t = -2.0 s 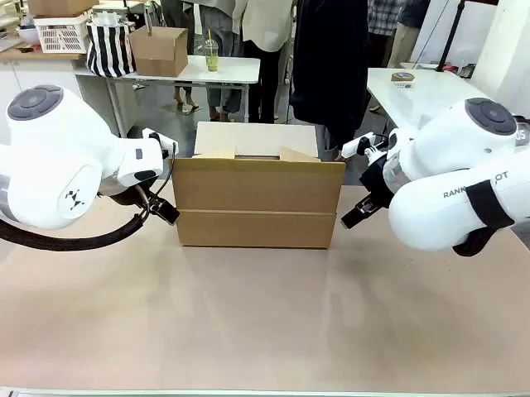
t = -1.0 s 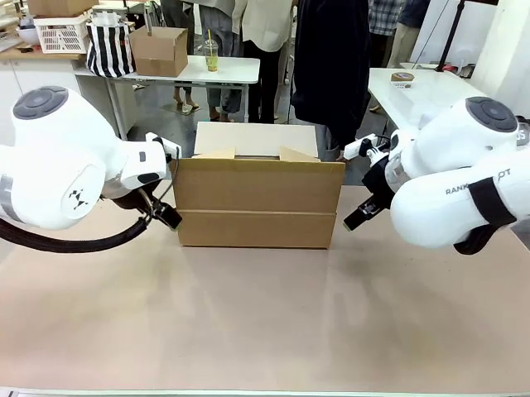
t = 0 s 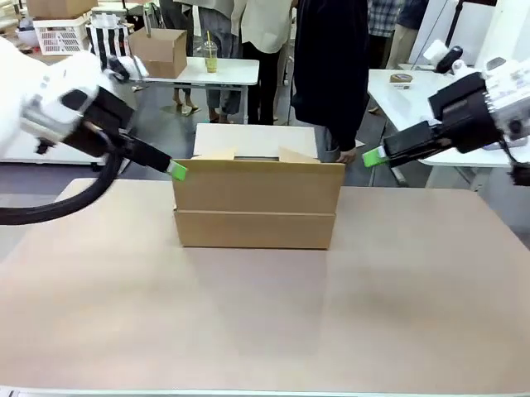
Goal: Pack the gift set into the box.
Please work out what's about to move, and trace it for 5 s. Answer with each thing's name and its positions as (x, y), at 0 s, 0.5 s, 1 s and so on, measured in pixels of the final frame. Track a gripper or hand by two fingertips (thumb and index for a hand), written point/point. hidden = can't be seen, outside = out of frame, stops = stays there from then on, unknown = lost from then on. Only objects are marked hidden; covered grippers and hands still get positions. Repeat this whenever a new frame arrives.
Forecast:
gray pencil pouch: (501, 135) (501, 135) (501, 135) (501, 135) (501, 135) (501, 135) (501, 135) (501, 135) (501, 135) (501, 135) (496, 108)
small white package: hidden hidden (433, 119) (433, 119) (433, 118) (433, 117) (433, 116) (433, 115) (433, 114) hidden (425, 97)
hand on the left: (337, 160)/(344, 164) (338, 158)/(345, 162) (352, 146)/(355, 151) (382, 127)/(379, 135) (399, 122)/(399, 130) (417, 118)/(418, 125) (434, 113)/(437, 121) (451, 108)/(456, 116) (469, 103)/(475, 112) (465, 108)/(472, 116) (489, 98)/(497, 95)
robot's left gripper: (183, 171)/(161, 160) (167, 120)/(147, 137) (145, 94)/(130, 129) (149, 101)/(131, 132) (159, 91)/(138, 123) (207, 102)/(176, 122) (207, 102)/(176, 122) (213, 113)/(179, 126) (248, 119)/(207, 127) (247, 147)/(207, 140) (238, 157)/(200, 144)
robot's right gripper: (390, 162)/(369, 158) (422, 118)/(433, 76) (445, 109)/(467, 56) (449, 107)/(471, 53) stops

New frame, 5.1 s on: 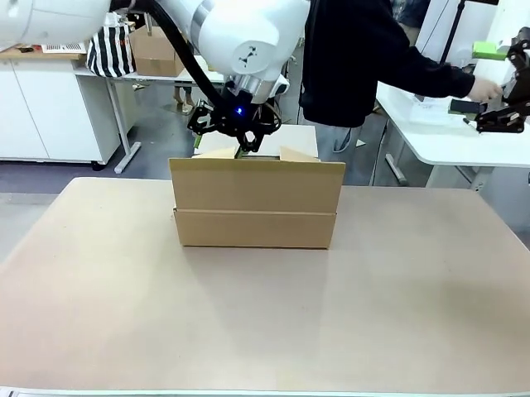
gray pencil pouch: (495, 103) (442, 81) (415, 95) (414, 94) (414, 94) hidden (414, 94) stops
hand on the left: (494, 96)/(502, 91) (447, 83)/(455, 87) (423, 99)/(429, 102) (433, 100)/(441, 103) (469, 106)/(478, 106) (464, 112)/(473, 112) (461, 98)/(470, 96) (444, 98)/(452, 99) (438, 94)/(445, 98) (464, 89)/(470, 93) (470, 93)/(477, 96)
robot's left gripper: (236, 159)/(199, 145) (236, 167)/(201, 153) (248, 179)/(214, 167) (240, 183)/(206, 170) (226, 180)/(194, 163) (219, 168)/(186, 150) (207, 155)/(174, 135) (187, 141)/(150, 123) (169, 149)/(129, 137) (158, 161)/(117, 163) (146, 186)/(108, 201)

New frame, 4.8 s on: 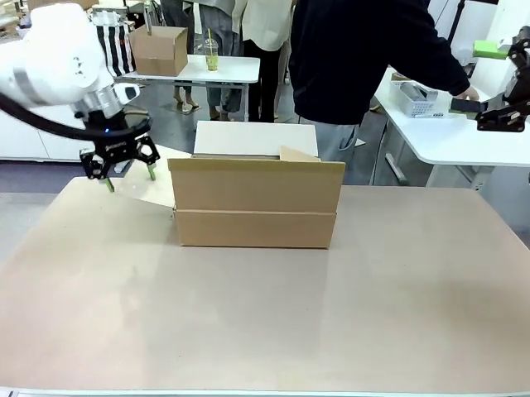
hand on the left: (468, 100)/(476, 103) (474, 82)/(479, 85) (431, 97)/(436, 102) (429, 98)/(436, 103) (432, 101)/(438, 107) (440, 85)/(446, 77) outside outside outside outside outside
robot's left gripper: (153, 178)/(115, 189) (151, 186)/(114, 203) stops
robot's right gripper: (449, 106)/(471, 52) (449, 106)/(471, 52) (435, 107)/(453, 54) (330, 119)/(310, 89) (324, 131)/(292, 123) (331, 130)/(294, 128) (325, 136)/(287, 138) (304, 149)/(268, 152) (301, 161)/(267, 168) (318, 166)/(285, 176) (334, 158)/(301, 169)

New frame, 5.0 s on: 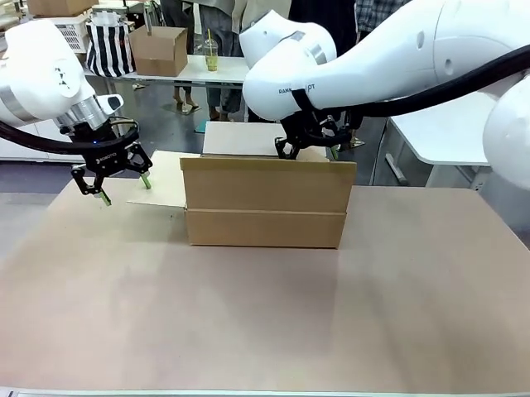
white plastic basket: hidden (361, 99) (343, 104) (317, 106) (298, 100) (283, 99) (276, 99) (280, 100) (272, 118) (268, 175) hidden
gray pencil pouch: hidden (358, 92) (337, 99) (309, 101) (293, 90) (278, 88) (271, 88) (275, 88) (268, 104) (267, 165) hidden
small white package: hidden hidden hidden hidden (317, 102) (302, 101) (296, 101) (300, 102) (299, 120) hidden hidden
hand on the left: outside (342, 94)/(338, 101) (316, 102)/(313, 109) (279, 103)/(277, 111) (252, 88)/(251, 97) (235, 86)/(233, 97) (227, 86)/(225, 98) (230, 87)/(227, 99) (213, 104)/(206, 115) (215, 159)/(206, 167) (222, 170)/(212, 179)
hand on the right: outside outside outside outside (340, 86)/(348, 91) (326, 85)/(334, 91) (321, 85)/(328, 92) (327, 85)/(334, 93) (328, 99)/(340, 105) (322, 162)/(335, 168) (308, 169)/(318, 178)
robot's right gripper: (334, 158)/(301, 169) (345, 144)/(311, 157) (366, 135)/(329, 147) (380, 149)/(342, 155) (399, 160)/(361, 162) (408, 187)/(369, 184) stops

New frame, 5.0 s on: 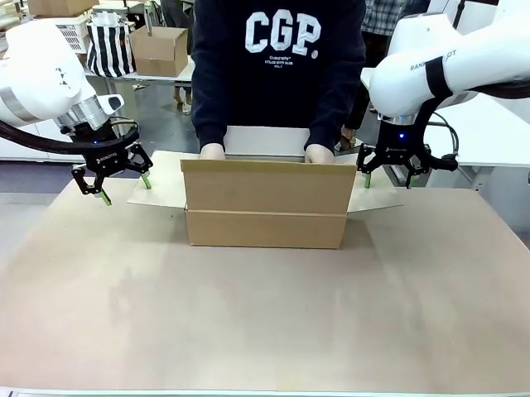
hand on the left: (222, 170)/(212, 179) (211, 123)/(204, 133) (194, 141)/(187, 152) (182, 169)/(174, 179) (195, 167)/(187, 177) outside outside outside outside (164, 129)/(160, 141) (179, 120)/(175, 134)
hand on the right: (308, 169)/(318, 178) (328, 121)/(332, 128) outside outside outside outside outside outside outside (333, 132)/(335, 149) (323, 133)/(323, 150)
robot's left gripper: (148, 187)/(110, 203) (148, 187)/(110, 203) (148, 187)/(110, 203) (148, 187)/(110, 203) (148, 187)/(110, 203) (152, 141)/(118, 169) (89, 74)/(94, 127) (112, 87)/(106, 137) stops
robot's right gripper: (407, 188)/(368, 185) (407, 188)/(368, 185) (407, 187)/(368, 185) (407, 187)/(368, 185) (407, 188)/(368, 185) (417, 160)/(380, 146) (456, 142)/(446, 98) (442, 146)/(425, 108) (446, 145)/(429, 107) stops

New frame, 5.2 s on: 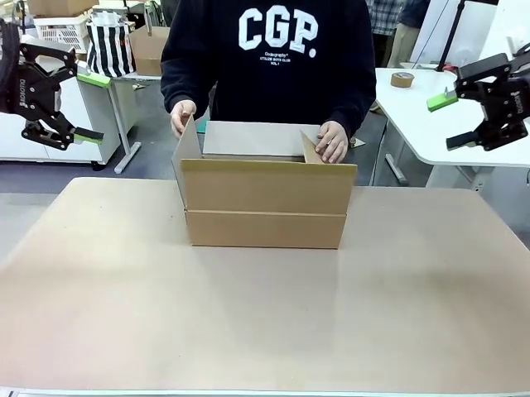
brown cardboard box: (266, 195) (266, 195) (266, 195) (266, 195) (266, 195) (266, 199) (266, 201) (266, 202) (266, 206) (266, 218) (267, 227)
hand on the left: (186, 117)/(183, 132) (201, 113)/(196, 129) (215, 139)/(200, 156) (214, 146)/(205, 163) (203, 141)/(209, 158) (218, 139)/(208, 149) (239, 149)/(225, 156) (241, 177)/(234, 194) (235, 186)/(212, 209) (241, 179)/(221, 193) (247, 174)/(229, 181)
hand on the right: (320, 136)/(316, 151) (314, 151)/(313, 161) (313, 152)/(312, 162) (319, 149)/(314, 162) (328, 144)/(317, 161) (304, 148)/(311, 163) (284, 158)/(295, 165) (276, 162)/(287, 169) (269, 164)/(280, 172) (275, 168)/(291, 175) (281, 170)/(299, 178)

